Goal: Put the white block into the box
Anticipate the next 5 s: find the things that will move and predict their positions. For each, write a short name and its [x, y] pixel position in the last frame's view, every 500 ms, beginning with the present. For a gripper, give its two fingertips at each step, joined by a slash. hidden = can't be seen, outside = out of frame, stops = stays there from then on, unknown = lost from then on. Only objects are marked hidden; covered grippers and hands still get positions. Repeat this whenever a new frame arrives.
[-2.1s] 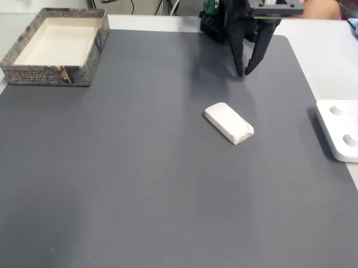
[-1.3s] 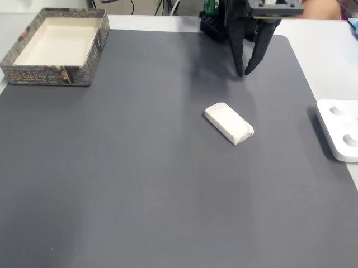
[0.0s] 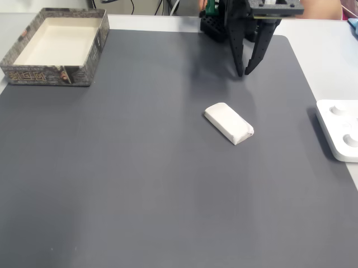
black robot gripper: [241, 76]/[246, 74] [237, 74]/[243, 73] [231, 61]/[237, 59] [227, 69]/[234, 68] [223, 95]/[230, 94] [224, 102]/[231, 100] [227, 106]/[233, 103] [224, 107]/[231, 104] [222, 109]/[229, 105] [218, 113]/[234, 102] [213, 118]/[241, 98]

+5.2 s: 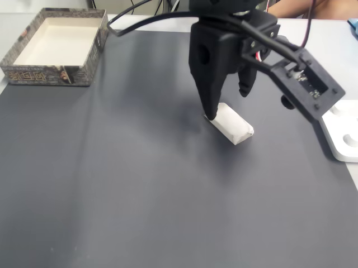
white block: [229, 123] [229, 123] [229, 123] [229, 123] [229, 123] [228, 125] [225, 120] [208, 89] [190, 59] [158, 32] [102, 16]
black robot gripper: [211, 119]/[244, 97] [210, 129]/[243, 104] [211, 134]/[243, 108] [213, 136]/[243, 110] [215, 136]/[243, 112] [217, 136]/[240, 117] [214, 129]/[235, 114] [195, 96]/[219, 86] [176, 63]/[203, 57] [142, 32]/[171, 33] [90, 11]/[118, 19]

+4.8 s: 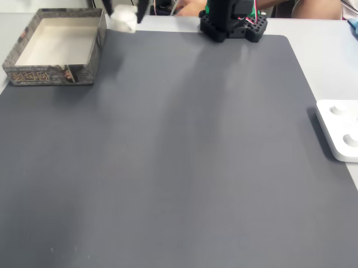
white block: [124, 19] [77, 14] [61, 22] [58, 36] [57, 44] [57, 48] [58, 50] stops
black robot gripper: [110, 15]/[138, 22] [66, 10]/[94, 18] [49, 18]/[75, 25] [46, 36]/[72, 40] [45, 44]/[71, 48] [42, 42]/[71, 46] [36, 27]/[72, 35] [30, 12]/[72, 23] [89, 17]/[108, 20] [169, 38]/[176, 36] [223, 59]/[230, 57]

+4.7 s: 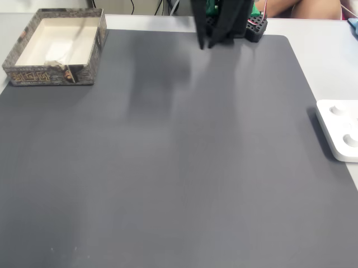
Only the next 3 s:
black robot gripper: [202, 49]/[210, 47] [237, 65]/[243, 64] [242, 75]/[248, 74] [240, 76]/[246, 74] [239, 76]/[245, 74] [243, 76]/[249, 74] [247, 76]/[254, 74]

